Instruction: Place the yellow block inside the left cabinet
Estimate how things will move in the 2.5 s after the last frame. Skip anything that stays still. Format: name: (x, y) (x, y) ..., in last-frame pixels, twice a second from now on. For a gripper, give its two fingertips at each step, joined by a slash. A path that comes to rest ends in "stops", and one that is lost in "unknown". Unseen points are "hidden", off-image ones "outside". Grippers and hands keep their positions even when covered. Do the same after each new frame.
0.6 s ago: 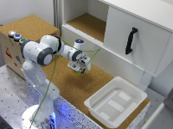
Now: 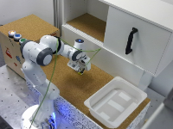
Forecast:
yellow block: (80, 73) (81, 59) (80, 41) (83, 30) (86, 28) (87, 28)
gripper: (83, 70)/(80, 68) (83, 58)/(80, 57) (82, 39)/(79, 38) (85, 29)/(82, 28) (88, 28)/(85, 27) (88, 27)/(84, 26)

